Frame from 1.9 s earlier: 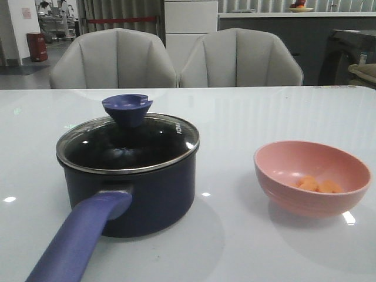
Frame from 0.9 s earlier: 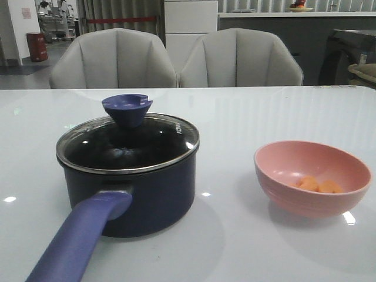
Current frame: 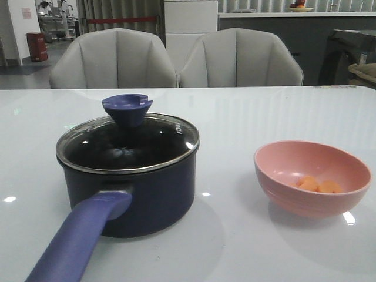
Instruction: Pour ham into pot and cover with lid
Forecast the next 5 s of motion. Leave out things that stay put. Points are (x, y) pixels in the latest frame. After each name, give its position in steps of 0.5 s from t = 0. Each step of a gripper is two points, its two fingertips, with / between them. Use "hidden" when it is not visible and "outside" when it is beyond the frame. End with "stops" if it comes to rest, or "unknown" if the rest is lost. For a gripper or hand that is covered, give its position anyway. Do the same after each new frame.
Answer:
glass lid with blue knob: (128, 139) (128, 139) (128, 139) (128, 139) (128, 139) (128, 139) (128, 139) (129, 139) (130, 136) (131, 122) (81, 93)
left gripper: outside outside outside (26, 56)/(63, 47) (75, 93)/(143, 88) (96, 114)/(164, 109) (97, 124)/(163, 121) (104, 124)/(164, 121) (105, 121)/(164, 118) (107, 107)/(164, 105) (58, 78)/(114, 76)

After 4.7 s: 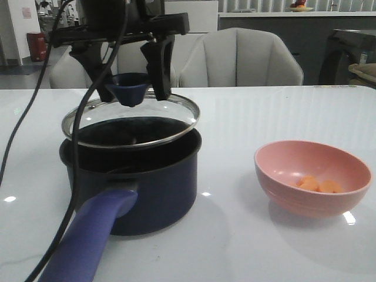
glass lid with blue knob: (131, 115) (46, 77) (8, 135) (13, 179) (14, 189) stops
left gripper: (107, 101)/(163, 99) (24, 62)/(79, 59) outside (0, 177)/(1, 174) (0, 163)/(0, 160) outside outside outside outside outside outside

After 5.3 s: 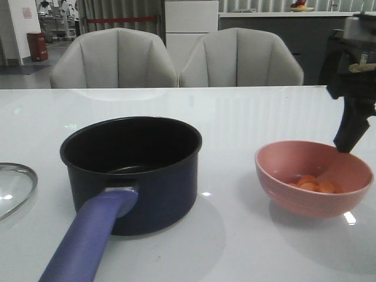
pink bowl: (314, 179) (299, 153) (285, 127) (199, 81) (129, 50) (115, 52) (113, 62) (109, 25) (124, 23) (139, 22) (154, 22)
orange ham slices: (317, 187) (300, 162) (283, 137) (198, 105) (129, 81) (119, 85) (123, 101) (121, 58) hidden hidden hidden
right gripper: (341, 150)/(375, 156) (327, 135)/(355, 141) (313, 120)/(333, 126) (228, 73)/(242, 79) (148, 48)/(160, 55) (131, 64)/(144, 71) (136, 87)/(149, 93) (135, 34)/(147, 42) (144, 25)/(156, 32) (153, 15)/(165, 22) (162, 7)/(174, 13)

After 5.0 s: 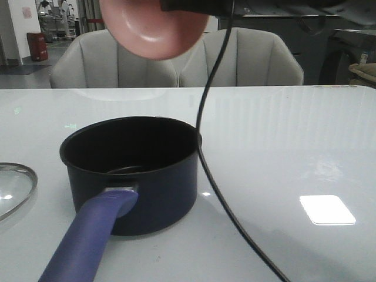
pink bowl: (154, 21) (222, 41) (299, 77) (319, 136) (320, 168) (320, 182) stops
right gripper: (162, 6)/(174, 12) (246, 33)/(260, 40) (324, 74)/(341, 81) (344, 132)/(362, 139) (338, 129)/(364, 132) (333, 118)/(364, 119) outside outside outside outside outside

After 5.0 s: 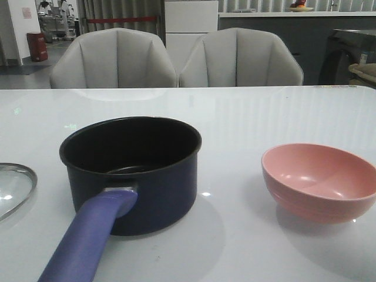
glass lid with blue knob: (14, 189) (14, 189) (14, 189) (14, 189) (14, 189) (14, 189) (15, 165) (17, 127) (55, 87) (101, 101) (123, 119)
left gripper: outside outside outside (0, 179)/(2, 184) (0, 179)/(1, 184) (0, 179)/(0, 183) (0, 153)/(2, 157) (0, 115)/(6, 119) (30, 74)/(63, 78) (72, 87)/(121, 94) (95, 103)/(142, 112)

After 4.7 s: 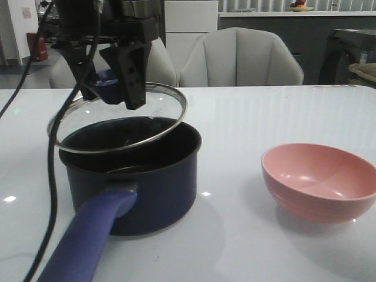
glass lid with blue knob: (117, 115) (127, 122) (125, 130) (128, 137) stops
left gripper: (89, 99)/(136, 108) (100, 106)/(147, 114) (98, 113)/(145, 121) (100, 113)/(154, 120) (86, 60)/(138, 66) outside outside outside outside outside outside

